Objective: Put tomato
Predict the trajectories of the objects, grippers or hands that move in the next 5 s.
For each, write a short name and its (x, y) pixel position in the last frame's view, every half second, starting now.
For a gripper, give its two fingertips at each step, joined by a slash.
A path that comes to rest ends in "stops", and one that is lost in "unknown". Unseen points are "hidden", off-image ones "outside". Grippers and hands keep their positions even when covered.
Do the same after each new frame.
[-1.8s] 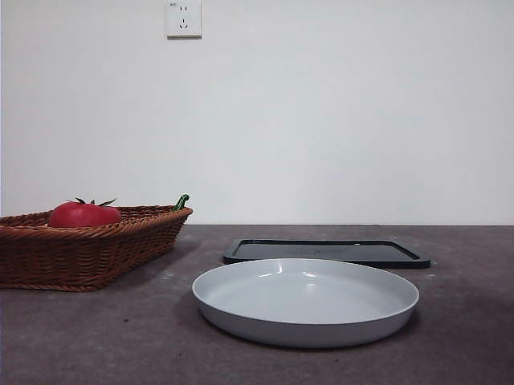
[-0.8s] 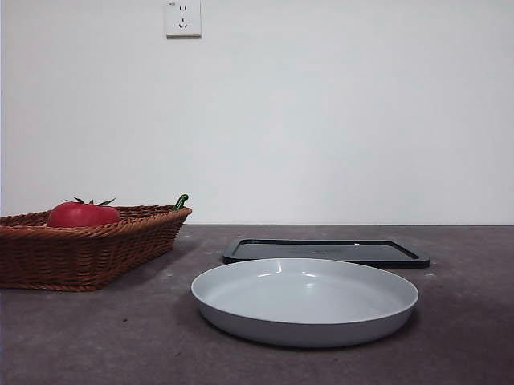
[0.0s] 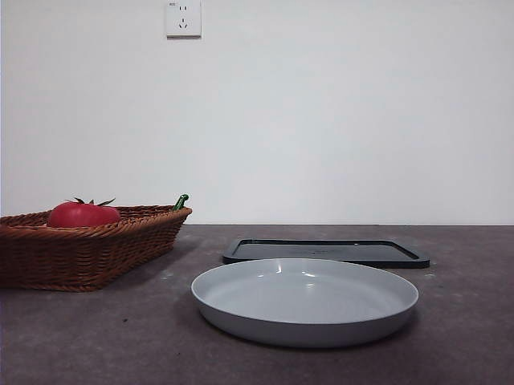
left gripper: outside outside outside outside outside outside (39, 145)/(96, 127) (57, 189)/(112, 181) (60, 212)/(117, 209) (59, 224)/(117, 220) (63, 225)/(113, 221)

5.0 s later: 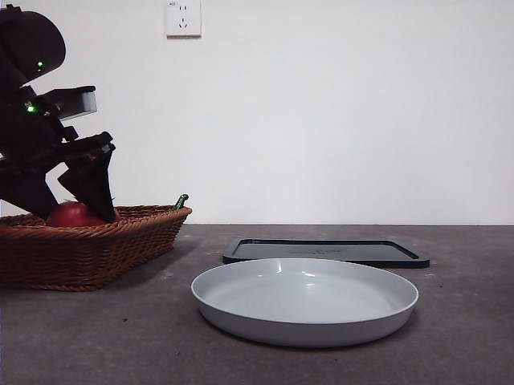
red tomato: (84, 233) (120, 144) (203, 149) (287, 212) (295, 263) (301, 263) stops
left gripper: (63, 225)/(112, 221) (90, 136)/(145, 128) (172, 140)/(229, 129) (258, 198)/(318, 194) (267, 245)/(327, 248) (264, 254)/(333, 248) (218, 115)/(281, 78) (69, 78)/(96, 44) outside outside outside
right gripper: outside outside outside outside outside outside outside outside outside (337, 77)/(383, 124) (293, 160)/(344, 189)

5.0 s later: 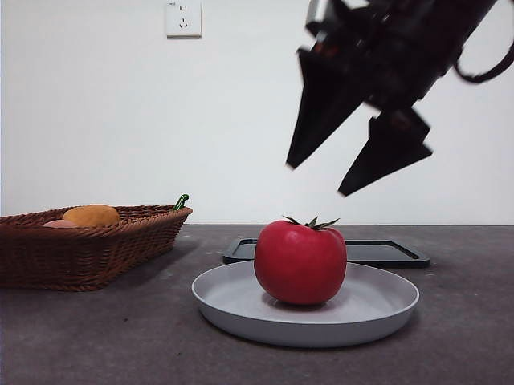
red tomato: (300, 263) (300, 263) (298, 259) (292, 138) (316, 189) (320, 226) stops
right gripper: (290, 166)/(341, 193) (255, 221)/(312, 233) (259, 266)/(323, 260) (259, 141)/(315, 143) (292, 192)/(339, 188) (295, 231)/(343, 225) (296, 225)/(347, 221) (313, 153)/(368, 161) (348, 31)/(410, 57) outside outside

